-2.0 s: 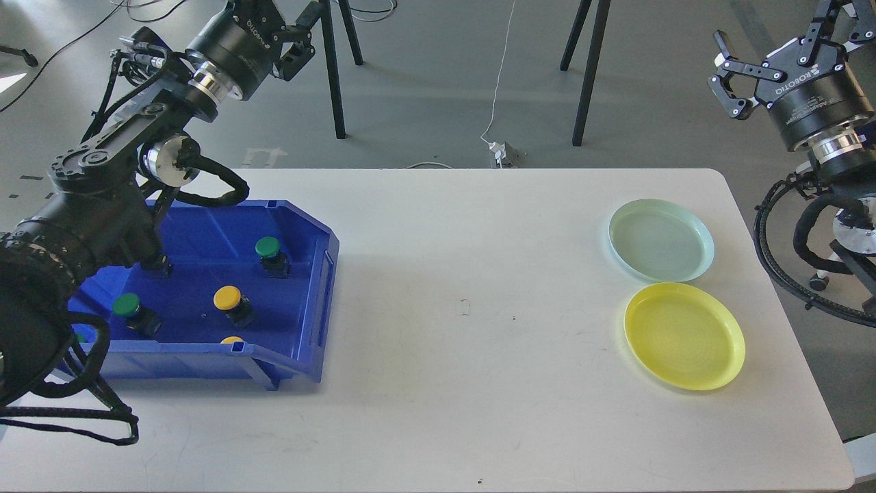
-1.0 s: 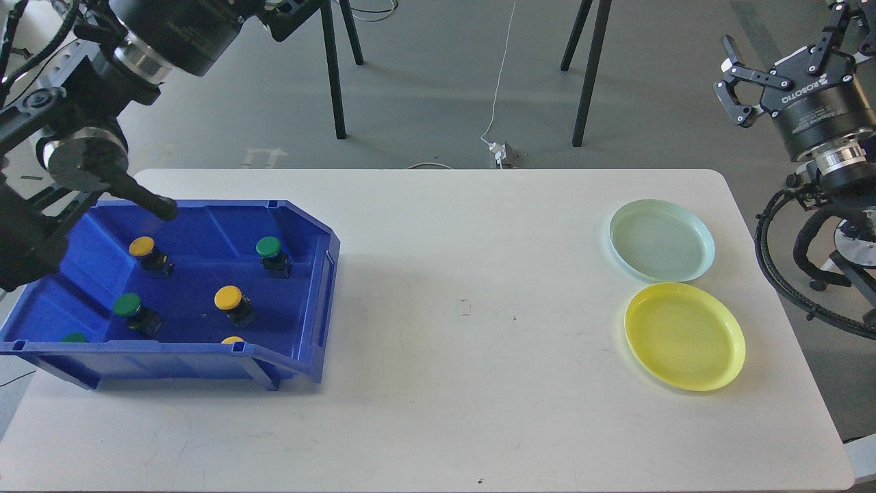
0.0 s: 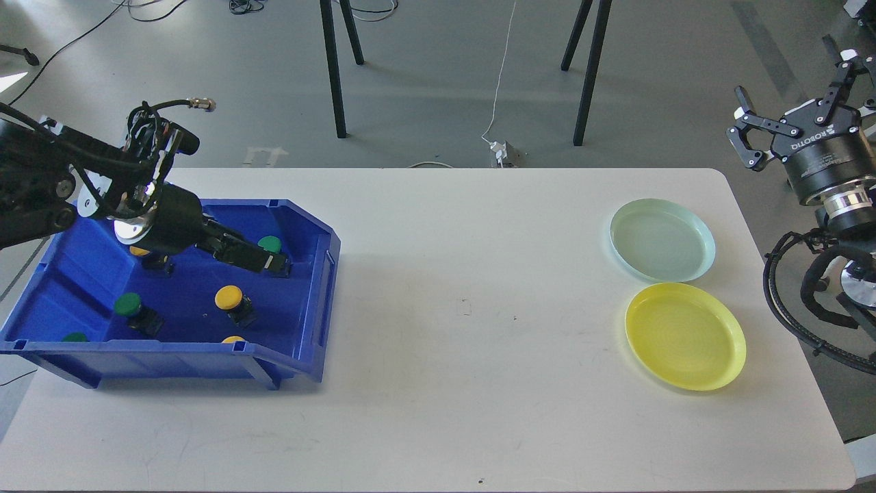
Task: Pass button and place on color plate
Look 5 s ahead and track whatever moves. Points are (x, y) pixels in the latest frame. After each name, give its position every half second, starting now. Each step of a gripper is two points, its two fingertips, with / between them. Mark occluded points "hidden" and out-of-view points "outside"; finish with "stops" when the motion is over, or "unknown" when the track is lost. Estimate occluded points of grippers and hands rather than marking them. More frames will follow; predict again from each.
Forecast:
yellow push button: (234, 304) (234, 304) (234, 304) (234, 304) (236, 304) (234, 304) (227, 255) (260, 227) (455, 190) (485, 159) (487, 154)
robot's left gripper: (269, 261)/(228, 241) (249, 279)/(206, 261) (246, 288)/(204, 271) (246, 300)/(205, 283) (242, 308)/(210, 295) (231, 300)/(226, 298) (221, 263)/(217, 261) (237, 211)/(233, 211) (439, 178)/(436, 182) (470, 153)/(469, 159) (470, 149)/(468, 155)
robot's right gripper: (825, 39)/(744, 85) (832, 46)/(751, 91) (833, 51)/(753, 96) (833, 63)/(753, 107) (835, 74)/(756, 116) (833, 85)/(756, 126) (838, 86)/(761, 127) (869, 73)/(787, 115) (835, 23)/(756, 83) (605, 117)/(570, 167) (545, 134)/(511, 185)

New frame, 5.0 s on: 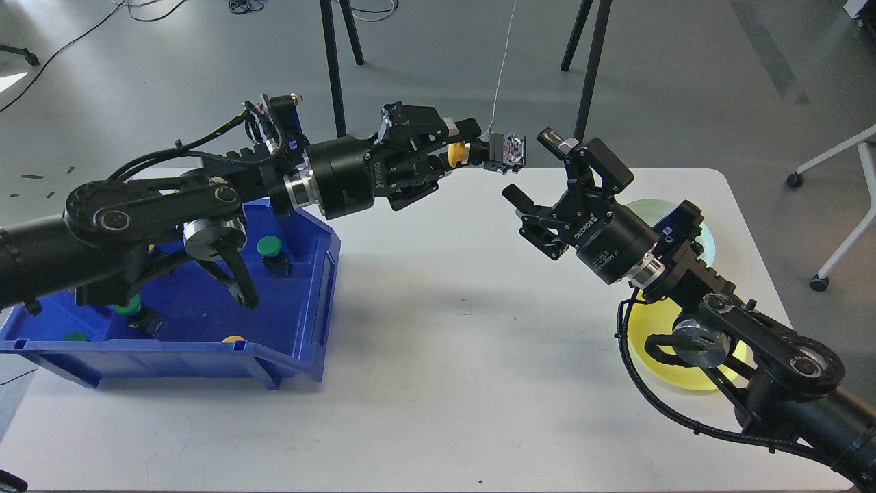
yellow push button: (487, 153) (486, 153) (486, 153) (486, 153) (486, 152) (491, 152) (567, 164) (705, 271) (721, 319) (703, 345) (693, 359)
robot's left gripper: (470, 149)/(469, 155) (469, 149)/(468, 155) (470, 149)/(469, 156) (470, 149)/(468, 155) (468, 146)/(467, 152) (466, 129)/(459, 178) (463, 122)/(458, 175) stops
robot's right gripper: (539, 135)/(506, 186) (528, 128)/(495, 180) (514, 123)/(483, 174) (498, 128)/(481, 156) (487, 138)/(485, 141) (488, 140)/(488, 140) (566, 150)/(565, 151) (728, 264)/(729, 264) (729, 303)/(739, 312) (714, 304)/(734, 323) (717, 223)/(723, 257)

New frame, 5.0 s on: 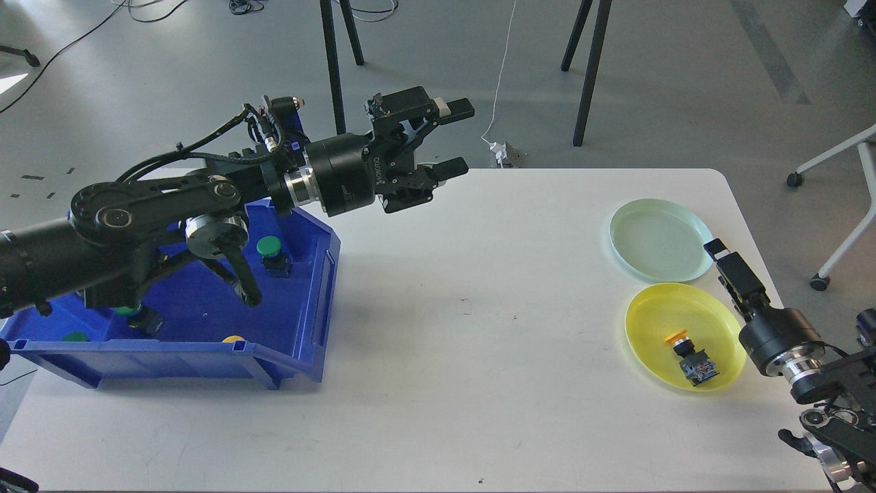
green push button: (137, 314) (137, 314) (137, 314) (137, 314) (137, 314) (137, 314) (137, 313) (137, 312) (138, 312) (147, 301) (154, 231)
robot's left gripper: (464, 119)/(459, 172) (320, 77)/(311, 122) (177, 218)/(132, 212) (158, 282)/(109, 275) (151, 297)/(101, 289) (146, 307)/(95, 300) (142, 310)/(93, 303) (138, 310)/(101, 305) (132, 309)/(121, 308) (135, 299)/(129, 298) (139, 230)/(133, 229)
robot's right gripper: (715, 229)/(723, 263) (766, 29)/(710, 87) (734, 85)/(686, 137) (744, 94)/(695, 146) (740, 112)/(694, 162) (740, 115)/(694, 165) (736, 124)/(691, 174) (737, 130)/(692, 179) (736, 134)/(691, 183) (736, 139)/(692, 188) (742, 133)/(696, 182)

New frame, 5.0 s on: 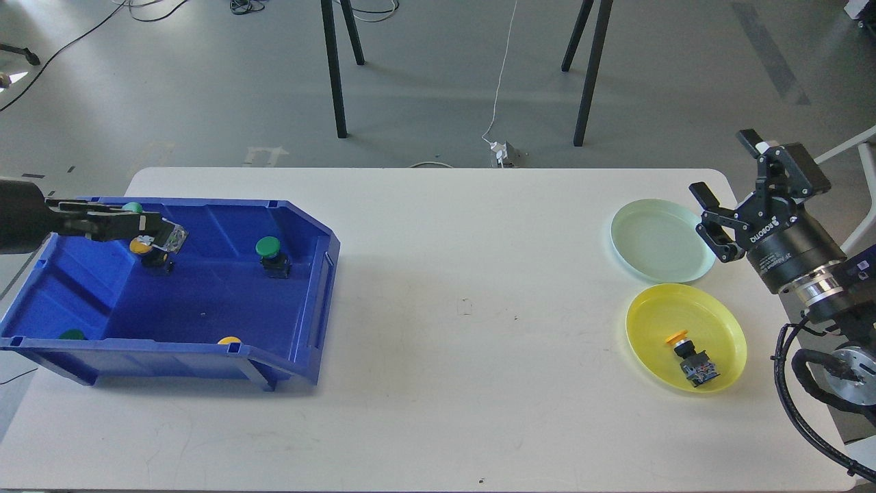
green push button: (155, 229) (323, 120) (416, 168) (416, 165) (412, 162) (408, 160) (404, 157) (404, 157) (404, 157) (404, 156) (422, 153)
robot's left gripper: (140, 226)/(134, 225) (319, 111)/(316, 115) (403, 164)/(401, 168) (403, 160)/(401, 165) (400, 158)/(398, 164) (393, 154)/(391, 159) (391, 152)/(389, 158) (391, 153)/(389, 158) (391, 153)/(389, 158) (392, 150)/(388, 162) (387, 134)/(378, 170)
robot's right gripper: (742, 133)/(696, 182) (755, 111)/(704, 161) (595, 152)/(561, 202) (490, 150)/(460, 200) (447, 140)/(421, 190) (445, 135)/(423, 181) (417, 146)/(401, 191) (417, 140)/(403, 182) (417, 137)/(407, 166) (409, 147)/(408, 149) (408, 146)/(408, 147)

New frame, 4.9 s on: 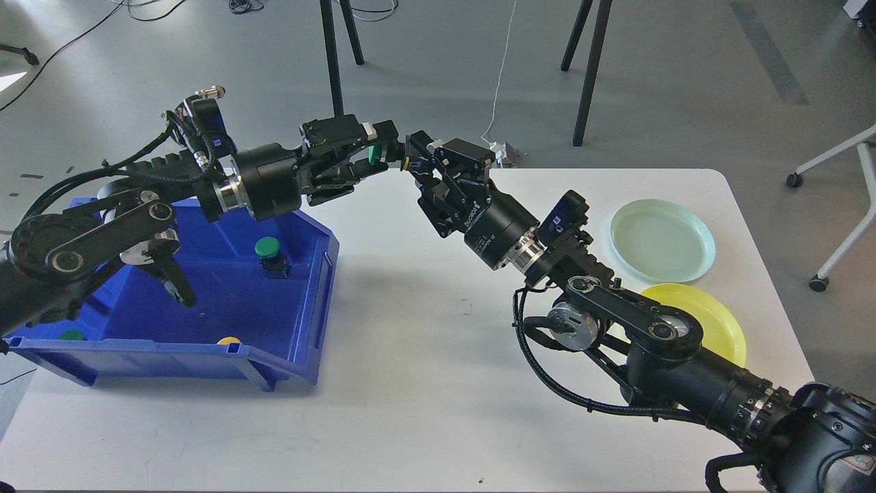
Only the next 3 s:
green push button: (407, 155) (558, 137) (600, 178) (642, 220) (655, 253) (650, 252) (647, 251)
robot's left gripper: (388, 136)/(378, 171) (385, 127)/(377, 166) (384, 127)/(377, 167) (386, 127)/(379, 167) (386, 127)/(378, 167) (369, 50)/(376, 105) unknown
robot's right gripper: (408, 146)/(408, 147) (563, 132)/(563, 133) (745, 212)/(746, 214) (698, 212)/(710, 224) (692, 206)/(712, 227) (701, 38)/(677, 80) unknown

